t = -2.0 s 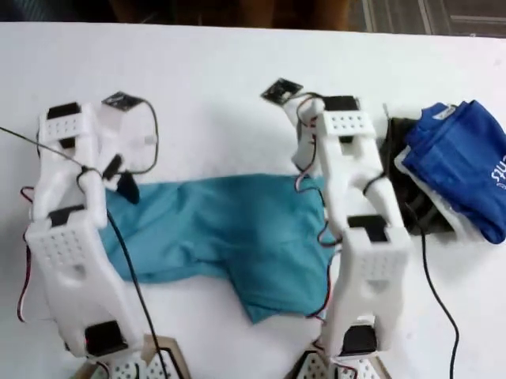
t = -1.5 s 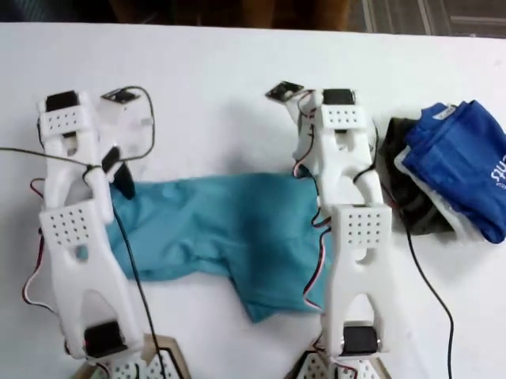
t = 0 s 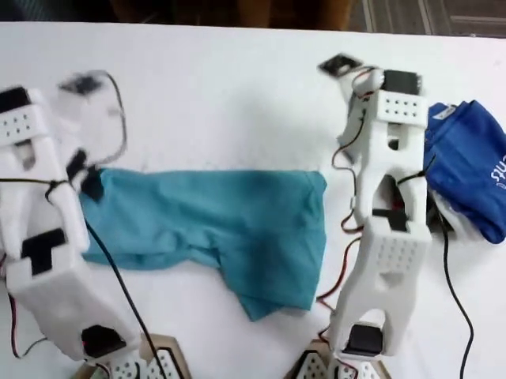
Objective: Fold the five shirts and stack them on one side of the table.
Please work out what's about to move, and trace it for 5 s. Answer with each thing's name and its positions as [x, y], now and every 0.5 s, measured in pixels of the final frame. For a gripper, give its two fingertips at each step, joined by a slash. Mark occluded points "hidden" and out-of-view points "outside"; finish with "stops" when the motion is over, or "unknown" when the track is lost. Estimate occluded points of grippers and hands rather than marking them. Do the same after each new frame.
left gripper: [98, 201]/[79, 197] [99, 245]/[77, 231] [110, 261]/[91, 246] [102, 260]/[86, 249] [94, 260]/[81, 252] [88, 260]/[79, 255] [93, 258]/[86, 255] [100, 254]/[92, 252] [100, 259]/[89, 251] [109, 258]/[90, 239] [117, 197]/[105, 194]
right gripper: [356, 172]/[366, 171] [310, 223]/[317, 222] [310, 221]/[317, 220] [320, 218]/[327, 217] [330, 215]/[337, 214] [336, 214]/[343, 212] [328, 215]/[335, 213] [328, 215]/[335, 213] [328, 215]/[335, 213] [326, 207]/[333, 205] [314, 175]/[321, 173]

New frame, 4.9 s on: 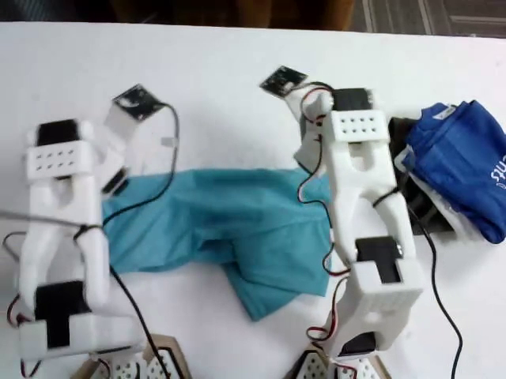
teal shirt: [220, 226] [220, 223] [223, 204] [221, 199] stops
left gripper: [113, 199]/[100, 196] [133, 189]/[121, 187] [136, 161]/[126, 162] [105, 147]/[96, 149] [95, 171]/[85, 170] [103, 204]/[88, 197] [99, 211]/[78, 200] [100, 209]/[78, 199] [100, 209]/[78, 199] [104, 209]/[83, 199] [105, 208]/[84, 198]
right gripper: [317, 175]/[323, 174] [303, 174]/[309, 172] [309, 157]/[315, 156] [317, 144]/[323, 142] [304, 185]/[311, 182] [277, 238]/[286, 231] [256, 247]/[268, 234] [253, 240]/[268, 224] [250, 231]/[266, 216] [256, 243]/[270, 229] [258, 246]/[273, 231]

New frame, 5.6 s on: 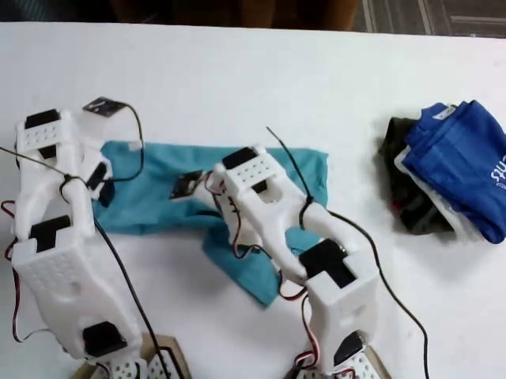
teal shirt: [219, 200] [219, 200] [219, 200] [219, 200] [219, 200] [218, 202] [216, 205] [214, 208] stops
left gripper: [106, 207]/[85, 197] [106, 207]/[85, 197] [106, 207]/[85, 197] [106, 207]/[85, 197] [106, 207]/[85, 197] [106, 207]/[85, 197] [100, 192]/[82, 185] [99, 187]/[81, 181] [99, 187]/[81, 181] [102, 187]/[84, 180] [112, 184]/[94, 178]
right gripper: [261, 249]/[276, 234] [269, 250]/[282, 236] [277, 250]/[288, 238] [281, 249]/[290, 240] [284, 248]/[291, 242] [278, 256]/[284, 251] [268, 269]/[273, 264] [258, 284]/[264, 279] [253, 288]/[259, 282] [259, 268]/[266, 261] [297, 179]/[303, 176]

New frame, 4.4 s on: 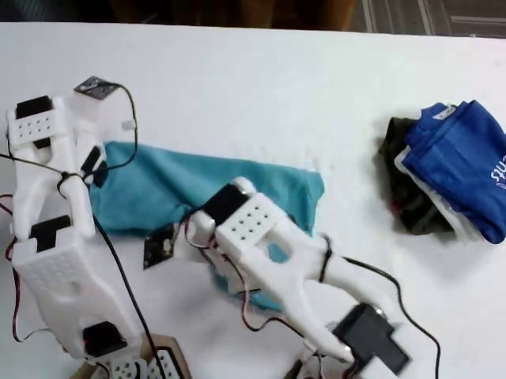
teal shirt: [213, 209] [213, 209] [212, 208] [208, 204] [207, 204] stops
left gripper: [99, 187]/[81, 181] [112, 185]/[92, 178] [109, 181]/[98, 178] [101, 164]/[91, 164] [88, 157]/[75, 156] [92, 194]/[70, 189] [93, 198]/[71, 192] [87, 196]/[64, 190] [74, 192]/[51, 187] [62, 187]/[38, 184] [64, 197]/[40, 194]
right gripper: [250, 290]/[257, 282] [294, 181]/[301, 178] [305, 170]/[312, 168] [311, 158]/[318, 156] [316, 148]/[323, 147] [308, 180]/[315, 178] [322, 193]/[329, 191] [330, 188]/[337, 187] [333, 181]/[341, 180] [336, 175]/[344, 173] [334, 194]/[342, 192]

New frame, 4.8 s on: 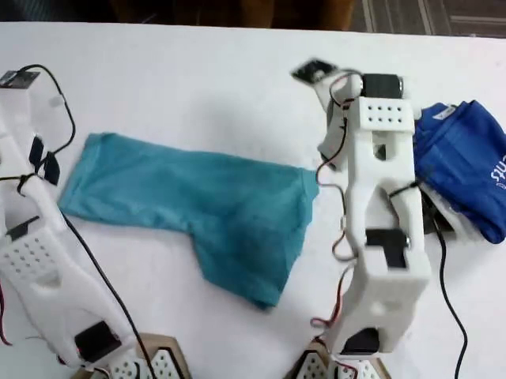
left gripper: [55, 185]/[31, 182] [79, 216]/[55, 211] [95, 233]/[73, 232] [103, 241]/[81, 240] [103, 239]/[81, 238] [101, 237]/[79, 237] [73, 236]/[53, 239] [44, 235]/[27, 241] [38, 236]/[21, 242] stops
right gripper: [338, 171]/[345, 169] [329, 229]/[338, 226] [325, 262]/[335, 258] [298, 302]/[308, 295] [288, 307]/[300, 294] [273, 323]/[285, 307] [266, 318]/[278, 302] [258, 312]/[270, 296] [253, 310]/[262, 298] [252, 298]/[257, 292] [260, 249]/[265, 245]

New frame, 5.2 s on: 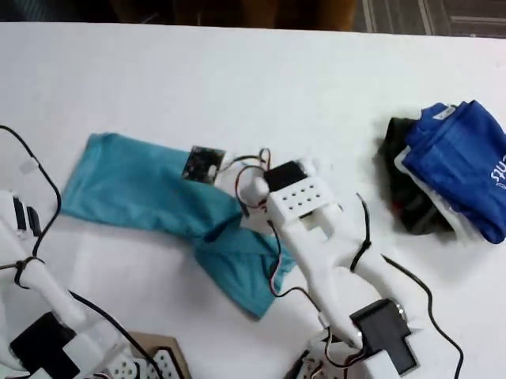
teal shirt: [202, 205] [202, 205] [202, 205] [202, 205] [202, 205] [202, 205] [202, 205] [202, 204] [198, 198] [193, 193] [189, 189]
right gripper: [263, 230]/[269, 226] [264, 205]/[270, 202] [263, 193]/[272, 188] [262, 230]/[277, 221] [259, 306]/[273, 291] [255, 315]/[268, 298] [244, 324]/[256, 307] [243, 311]/[251, 302] [248, 263]/[255, 256] [253, 214]/[260, 209] [258, 174]/[266, 170]

